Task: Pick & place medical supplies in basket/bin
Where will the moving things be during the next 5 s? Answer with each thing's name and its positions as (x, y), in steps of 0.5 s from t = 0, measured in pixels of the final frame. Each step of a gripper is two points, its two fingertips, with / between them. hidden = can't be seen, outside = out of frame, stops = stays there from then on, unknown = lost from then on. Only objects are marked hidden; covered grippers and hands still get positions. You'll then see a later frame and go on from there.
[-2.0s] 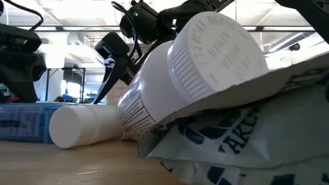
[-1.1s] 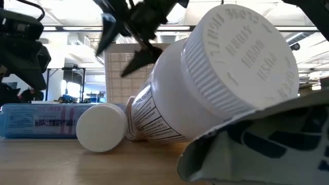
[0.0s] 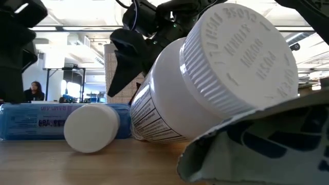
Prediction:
blue first aid kit: (65, 121) (71, 121) (69, 121) (68, 120) (67, 120) (67, 120) (68, 120) (73, 116) (78, 107) (78, 96) (79, 85)
small white pill bottle: (92, 127) (96, 129) (93, 130) (90, 130) (88, 130) (89, 130) (84, 130) (85, 130) stops
robot's left gripper: outside/(21, 108) (13, 139)/(51, 116) (1, 128)/(33, 112) (18, 110)/(44, 91) outside/(25, 98) (32, 113)/(61, 93) (40, 125)/(64, 108) (42, 125)/(65, 109) (43, 126)/(64, 111) (43, 129)/(62, 116) (49, 127)/(67, 114)
robot's right gripper: (111, 95)/(126, 110) (119, 103)/(130, 122) (110, 75)/(118, 108) (99, 88)/(123, 116) (106, 91)/(129, 118) (102, 99)/(127, 123) (100, 121)/(126, 145) (96, 96)/(118, 122) (97, 71)/(118, 100) (95, 49)/(113, 81) (94, 44)/(114, 76)

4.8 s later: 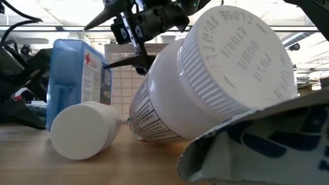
blue first aid kit: (79, 85) (79, 85) (89, 84) (92, 84) (98, 85) (108, 86) (115, 87) (124, 89) (130, 89) (131, 78) (125, 32)
robot's left gripper: (48, 128)/(66, 115) (50, 126)/(68, 112) (66, 102)/(79, 87) (76, 83)/(83, 70) (80, 79)/(88, 67) (87, 72)/(94, 59) (92, 69)/(101, 59) (90, 82)/(99, 72) (90, 83)/(99, 72) (70, 86)/(75, 72) (53, 90)/(57, 73)
robot's right gripper: (86, 27)/(103, 63) (91, 37)/(112, 68) (117, 46)/(139, 66) (111, 45)/(135, 65) (99, 45)/(123, 68) (99, 43)/(122, 67) (98, 46)/(121, 70) (104, 62)/(129, 84) (112, 71)/(135, 89) (131, 80)/(143, 89) outside/(122, 12)

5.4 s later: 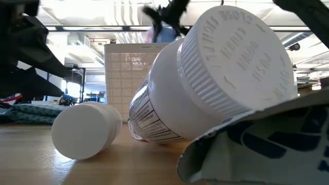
robot's left gripper: (63, 91)/(69, 76) (73, 98)/(84, 79) (73, 97)/(83, 79) (72, 99)/(82, 82) (54, 112)/(65, 94) (55, 113)/(65, 96) (57, 95)/(67, 76) (60, 74)/(66, 56) (54, 76)/(59, 61) (44, 93)/(49, 77) (45, 93)/(50, 75)
robot's right gripper: (152, 43)/(161, 47) (159, 60)/(171, 62) (194, 29)/(177, 27) (167, 87)/(147, 81) (183, 122)/(164, 116) (175, 124)/(170, 122) (115, 1)/(116, 2) (158, 27)/(167, 28) (152, 14)/(163, 16) (197, 32)/(199, 36) (202, 71)/(185, 74)

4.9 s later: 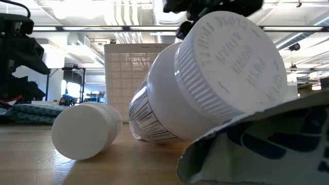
small white pill bottle: (87, 130) (87, 130) (87, 130) (66, 131) (45, 132) (44, 132) (57, 132) (57, 132) (52, 132) stops
large white medicine bottle with red label: (203, 83) (203, 83) (196, 88) (157, 101) (117, 114) (116, 114) (130, 114) (129, 114) (125, 114) (127, 114) (130, 114)
robot's left gripper: (44, 94)/(50, 76) (50, 90)/(55, 73) (54, 86)/(60, 70) (57, 86)/(62, 70) (57, 86)/(62, 70) (56, 91)/(64, 75) (52, 99)/(62, 81) (65, 79)/(68, 57) (56, 101)/(71, 84) (60, 85)/(99, 64) (51, 111)/(100, 93)
robot's right gripper: (205, 67)/(191, 71) (195, 98)/(181, 97) (206, 129)/(193, 124) (160, 88)/(166, 91) (158, 17)/(165, 21) (174, 45)/(185, 49) (169, 25)/(180, 35) (226, 16)/(238, 32) (313, 65)/(308, 64) (322, 71)/(312, 67) (304, 68)/(306, 67)

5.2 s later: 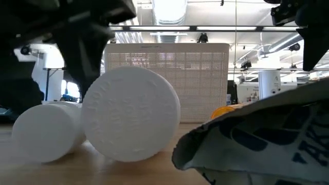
small white pill bottle: (50, 132) (53, 134) (37, 133) (47, 133) (57, 133) (59, 130) (59, 128) (59, 126) hidden hidden hidden
large white medicine bottle with red label: (131, 114) (133, 114) (129, 114) (130, 114) (130, 114) (152, 114) (180, 114) (196, 114) stops
robot's left gripper: (48, 122)/(94, 108) (48, 143)/(99, 125) (45, 108)/(91, 92) (92, 46)/(61, 10) (90, 74)/(30, 68) (91, 101)/(20, 108) (91, 122)/(47, 130) (62, 98)/(58, 95) outside (138, 27)/(150, 23) outside
robot's right gripper: (308, 71)/(310, 70) (308, 72)/(310, 70) (306, 74)/(307, 72) (306, 78)/(306, 75) (306, 78)/(306, 75) (306, 78)/(307, 75) (305, 79)/(307, 76) (300, 82)/(303, 78) (288, 88)/(290, 89) (267, 52)/(274, 62) (285, 31)/(269, 45)

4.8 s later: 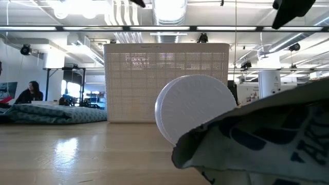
large white medicine bottle with red label: (196, 114) (196, 114) (162, 113) (106, 113) (56, 113) (28, 112) (13, 112) (15, 112) (18, 112) (21, 112) (13, 112)
crumpled printed paper: (265, 139) (265, 139) (264, 137) (263, 137) (262, 137) (259, 133) (256, 131) stops
orange prescription bottle: (235, 118) (235, 118) (232, 118) (235, 118) (232, 118) hidden hidden hidden hidden (216, 119) (193, 80)
robot's left gripper: (143, 7)/outside (134, 7)/outside (127, 40)/outside (119, 45)/(134, 1) (71, 58)/(95, 13) (70, 64)/(95, 22) (72, 67)/(97, 26) stops
robot's right gripper: (283, 9)/(274, 29) (274, 80)/(246, 78) (272, 118)/(235, 109) (268, 90)/(222, 85) (243, 88)/(200, 83) (271, 123)/(223, 114) (261, 125)/(218, 119) (260, 126)/(220, 120) (252, 131)/(223, 128) (242, 137)/(216, 135) (210, 99)/(201, 104)

